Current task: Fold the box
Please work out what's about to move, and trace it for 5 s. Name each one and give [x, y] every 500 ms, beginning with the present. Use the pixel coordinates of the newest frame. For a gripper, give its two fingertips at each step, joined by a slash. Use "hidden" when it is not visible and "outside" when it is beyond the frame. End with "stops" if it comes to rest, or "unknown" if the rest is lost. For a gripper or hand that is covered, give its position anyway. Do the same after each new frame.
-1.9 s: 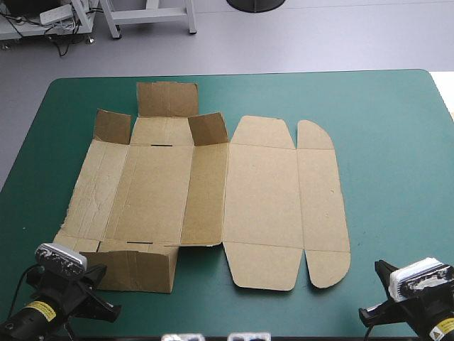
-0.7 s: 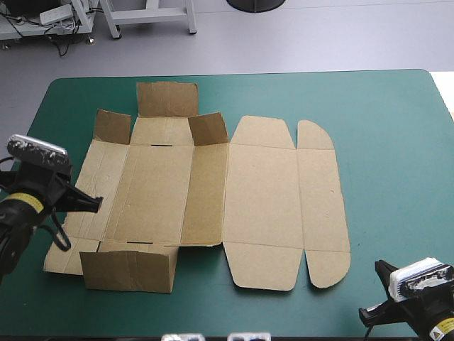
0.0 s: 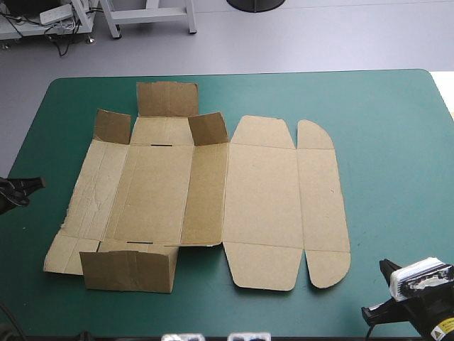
brown cardboard box: [203, 193] [203, 193] [203, 193] [203, 193] [203, 193] [203, 193] [208, 191] [237, 184] [239, 181] [240, 178] [245, 188]
left gripper: [0, 185]/[28, 201] [14, 220]/[49, 214] [42, 223]/[56, 217] [58, 216]/[74, 205] [62, 221]/[70, 212] [73, 219]/[82, 210] [90, 215]/[96, 208] [124, 198]/[127, 195] [137, 180]/[140, 178] [148, 163]/[151, 160] [168, 153]/[171, 151]

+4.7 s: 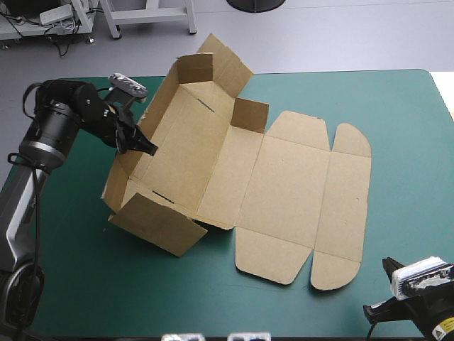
brown cardboard box: [240, 176] [250, 199] [261, 222] [257, 226] [253, 225] [253, 223] [254, 222] [254, 222] [255, 221] stops
left gripper: [153, 154]/[156, 152] [182, 153]/[185, 150] [211, 152]/[213, 148] [206, 154]/[208, 150] [204, 153]/[205, 149] [209, 148]/[210, 144] [211, 146]/[212, 142] [211, 146]/[212, 142] [213, 144]/[214, 140] [216, 142]/[216, 138] [219, 143]/[220, 139]
right gripper: [385, 259]/[437, 261] [386, 259]/[438, 261] [387, 259]/[439, 261] [394, 250]/[445, 255] [395, 188]/[445, 192] [372, 92]/[415, 92] [345, 67]/[376, 73] [332, 89]/[347, 96] [329, 105]/[340, 112] [328, 121]/[337, 128] [325, 154]/[332, 159]

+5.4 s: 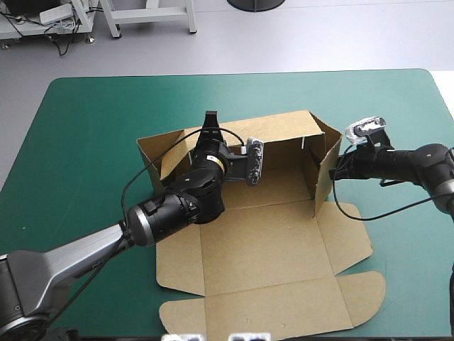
right gripper: [329, 170]/[333, 175] [328, 172]/[333, 181] [327, 174]/[333, 186] [331, 163]/[336, 179] [360, 142]/[359, 162] [387, 110]/[387, 121] [370, 120]/[371, 128] [354, 129]/[355, 136] [340, 140]/[341, 144] [337, 152]/[337, 157] [338, 156]/[339, 161]

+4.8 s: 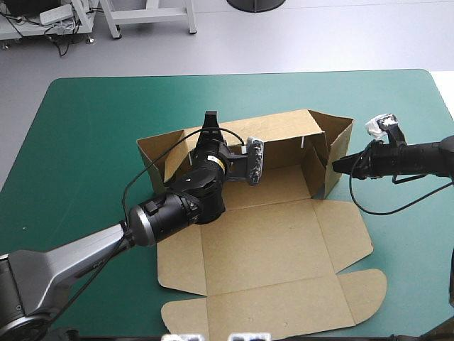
right gripper: [332, 164]/[333, 169] [345, 146]/[346, 151] [342, 133]/[343, 138] [338, 121]/[339, 125] [334, 118]/[336, 121] [331, 134]/[332, 139] [327, 152]/[328, 157] [323, 169]/[324, 175] [312, 163]/[318, 173] [301, 155]/[312, 169] [307, 144]/[314, 161]

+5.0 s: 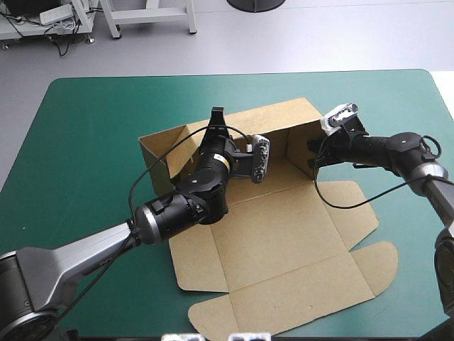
brown cardboard box: [267, 215] [270, 215] [267, 218] [263, 221] [257, 226] [253, 233] [255, 237] [258, 234] stops
left gripper: [224, 137]/[225, 133] [246, 132]/[248, 127] [208, 114]/[226, 109] [169, 97]/[202, 91] [96, 89]/[140, 87] [42, 122]/[82, 129] [49, 162]/[86, 175] [48, 160]/[85, 173] [48, 160]/[85, 173] [57, 172]/[91, 186] [61, 177]/[94, 191]
right gripper: [307, 144]/[314, 161] [309, 144]/[314, 159] [309, 147]/[314, 160] [310, 151]/[314, 161] [312, 160]/[316, 167] [311, 168]/[316, 173] [302, 166]/[309, 172] [284, 142]/[293, 149] [290, 132]/[300, 137] [288, 149]/[297, 156] [282, 154]/[289, 159]

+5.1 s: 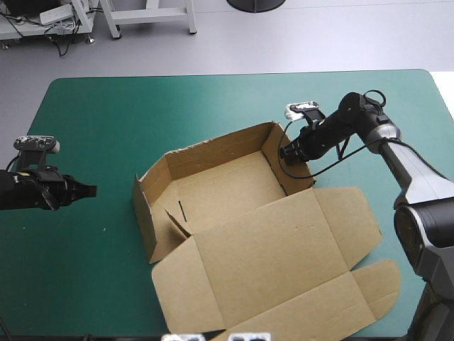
brown cardboard box: [260, 230] [249, 178] [274, 167] [276, 170] [274, 173] [277, 173] [281, 173] [268, 177] [254, 179] [243, 181] [238, 184]
left gripper: [61, 177]/[94, 191] [57, 158]/[88, 170] [110, 139]/[119, 146] [124, 134]/[128, 138] [132, 133]/[134, 137] [147, 133]/[149, 138] [157, 133]/[159, 140] [154, 133]/[161, 142] [154, 134]/[164, 143] [148, 131]/[159, 140] [145, 132]/[153, 136]
right gripper: [280, 153]/[287, 158] [296, 95]/[302, 100] [353, 77]/[362, 86] [357, 85]/[367, 92] [350, 91]/[359, 97] [350, 90]/[358, 96] [348, 92]/[355, 99] [325, 98]/[333, 103] [305, 100]/[312, 106] [289, 101]/[297, 107] [278, 102]/[285, 108]

